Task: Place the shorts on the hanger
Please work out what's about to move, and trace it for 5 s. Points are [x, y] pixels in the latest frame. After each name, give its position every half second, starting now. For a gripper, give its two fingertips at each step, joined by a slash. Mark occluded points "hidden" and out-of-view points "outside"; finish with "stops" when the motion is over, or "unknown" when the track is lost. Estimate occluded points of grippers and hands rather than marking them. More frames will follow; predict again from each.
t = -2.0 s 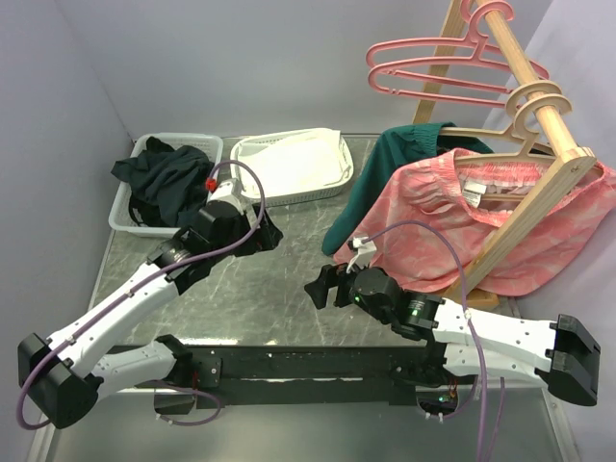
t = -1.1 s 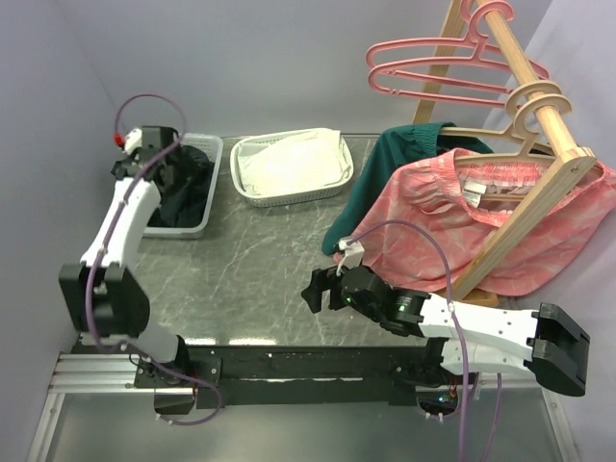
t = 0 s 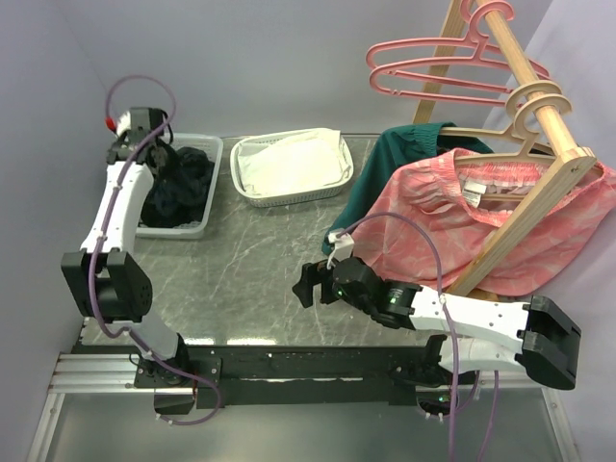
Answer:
dark navy shorts: [173, 183] [162, 163] [152, 142] [170, 131] [196, 138] [227, 174] [262, 197] [277, 252] [283, 277] stops
robot's left gripper: [174, 170]/[174, 170] [128, 101]/[128, 101] [113, 51]/[113, 51] [134, 33]/[134, 33] [169, 48]/[169, 48] [196, 96]/[196, 96] [176, 127]/[176, 127] [202, 252]/[221, 239] [198, 223]/[224, 206] [218, 196]/[244, 183] [223, 199]/[248, 186]
robot's right gripper: [294, 287]/[322, 277] [284, 267]/[313, 256] [280, 256]/[309, 244] [265, 223]/[298, 214] [213, 160]/[250, 161] [261, 213]/[261, 213] [305, 152]/[305, 152] [297, 247]/[309, 244] [281, 152]/[314, 149] [326, 53]/[355, 63] [326, 68]/[353, 80]

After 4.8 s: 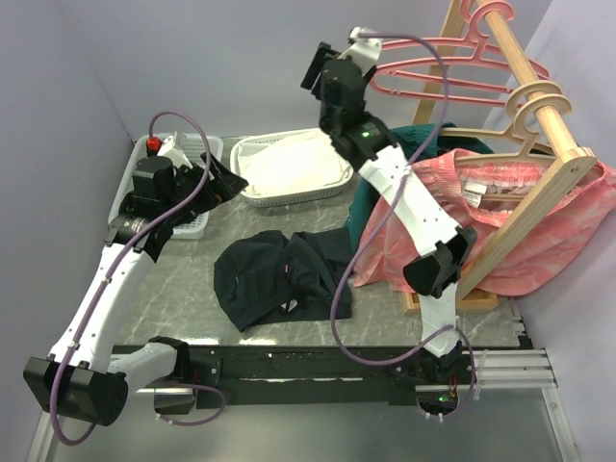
pink plastic hanger: [460, 71] [460, 71] [461, 71] [463, 71] [463, 70] [462, 70] [462, 70] [464, 68] [443, 69] [423, 74] [397, 88]
robot's left gripper: [221, 195]/[246, 182] [227, 204]/[251, 192] [231, 209]/[255, 196] [234, 212]/[258, 199] [235, 212]/[259, 199] [235, 213]/[259, 200] [235, 213]/[259, 200] [237, 214]/[260, 202] [237, 215]/[260, 202] [232, 212]/[255, 199] [218, 206]/[241, 191]
robot's right gripper: [317, 65]/[344, 76] [349, 66]/[375, 82] [365, 64]/[390, 81] [366, 55]/[393, 69] [371, 45]/[391, 56] [373, 56]/[381, 60] [363, 51]/[370, 54] [366, 49]/[373, 51] [341, 61]/[348, 62] [313, 86]/[321, 86] [296, 110]/[303, 110]

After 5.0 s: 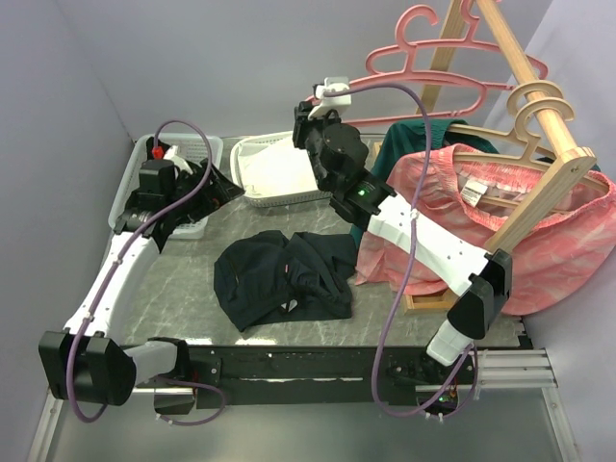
pink plastic hanger: [402, 85] [328, 127] [273, 175] [255, 194] [249, 195] [236, 219] [229, 257] [233, 283] [230, 292] [226, 298] [231, 306]
robot's left gripper: [219, 206]/[242, 191] [206, 198]/[230, 182] [209, 198]/[231, 185] [227, 214]/[250, 204] [233, 218]/[246, 213] [228, 226]/[229, 226] [223, 278]/[224, 278] [223, 294]/[223, 294] [217, 303]/[218, 304] [211, 309]/[212, 310] [217, 320]/[217, 320]
robot's right gripper: [297, 108]/[304, 108] [265, 160]/[271, 157] [240, 273]/[243, 266] [221, 285]/[223, 277] [220, 280]/[224, 273] [255, 290]/[273, 268] [312, 303]/[334, 294] [327, 313]/[350, 309] [329, 277]/[329, 277] [322, 257]/[333, 256] [329, 283]/[345, 282]

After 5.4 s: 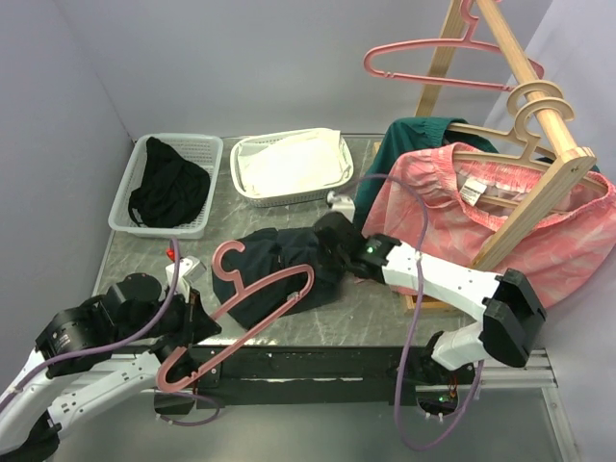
dark navy shorts: [277, 272] [279, 267] [287, 255] [287, 248] [280, 235] [276, 216] [275, 213] [266, 209] [253, 206] [256, 216] [276, 244]
pink plastic hanger: [237, 314] [241, 303] [250, 288] [255, 269] [251, 250] [242, 230] [238, 227] [230, 218] [223, 201] [232, 210] [262, 245]
robot's left gripper: [220, 328]/[221, 328] [228, 314]/[228, 315] [237, 302]/[237, 302] [247, 279]/[247, 279] [243, 260]/[244, 260] [238, 252]/[239, 252] [234, 249]/[235, 249] [227, 241]/[227, 241] [232, 218]/[233, 218] [246, 218]/[247, 218] [265, 281]/[269, 280]
robot's right gripper: [321, 252]/[321, 252] [312, 236]/[312, 236] [295, 208]/[295, 208] [277, 200]/[281, 200] [280, 221]/[304, 218] [282, 261]/[296, 259] [279, 259]/[295, 259] [284, 264]/[284, 264] [268, 286]/[268, 286] [259, 250]/[259, 250] [281, 299]/[281, 299]

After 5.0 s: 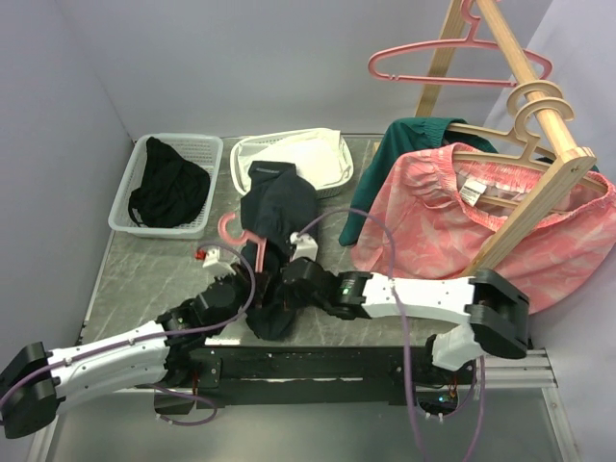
dark navy shorts: [276, 244] [278, 248] [279, 250] [283, 253] [280, 252] [269, 255] [258, 261] [252, 265] [251, 264] [262, 240] [267, 235]
pink plastic hanger: [262, 244] [266, 254] [267, 254] [271, 256] [269, 253] [257, 246] [248, 245] [244, 242] [245, 229] [251, 204] [255, 198]
robot's left gripper: [267, 273]/[269, 273] [262, 282]/[275, 278] [263, 267]/[270, 264] [271, 272]/[276, 270] [279, 270]/[279, 270] [261, 256]/[261, 256] [248, 249]/[249, 249] [247, 251]/[247, 251] [246, 237]/[247, 237] [255, 212]/[256, 212] [262, 209]/[263, 209]
robot's right gripper: [280, 294]/[280, 294] [276, 311]/[276, 311] [276, 313]/[276, 313] [278, 311]/[278, 311] [283, 308]/[283, 308] [285, 248]/[302, 246] [262, 245]/[286, 236] [288, 206]/[288, 206] [280, 198]/[302, 194] [245, 260]/[269, 245] [213, 260]/[240, 246]

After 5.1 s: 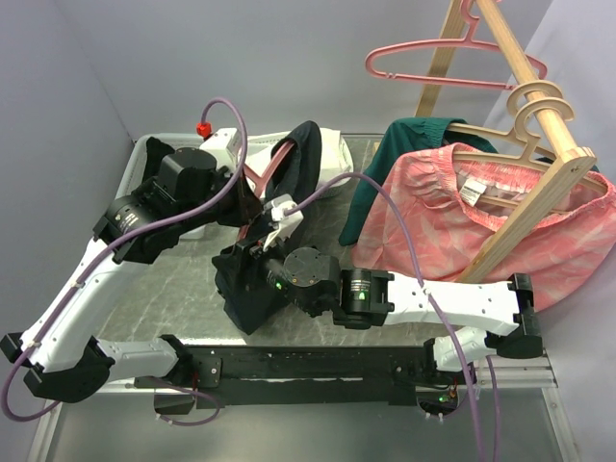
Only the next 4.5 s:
dark navy shorts: [268, 234] [274, 217] [280, 206] [281, 203] [279, 196] [287, 169] [311, 136] [352, 120] [378, 119] [389, 117]
pink plastic hanger: [256, 196] [260, 185] [257, 178] [253, 171] [264, 145] [293, 104] [332, 70] [376, 59] [424, 58] [448, 63]
robot's left gripper: [263, 207]/[263, 207] [266, 205]/[266, 205] [266, 193]/[271, 194] [235, 185]/[272, 189] [205, 179]/[242, 181] [142, 175]/[174, 174] [162, 181]/[197, 179] [185, 178]/[219, 176] [198, 177]/[232, 176] [204, 178]/[238, 177]
robot's right gripper: [213, 257]/[239, 244] [216, 254]/[230, 248] [223, 246]/[229, 245] [216, 238]/[222, 237] [215, 207]/[219, 209] [210, 109]/[213, 113] [251, 52]/[253, 57] [293, 37]/[295, 43] [347, 25]/[348, 32] [372, 26]/[371, 34]

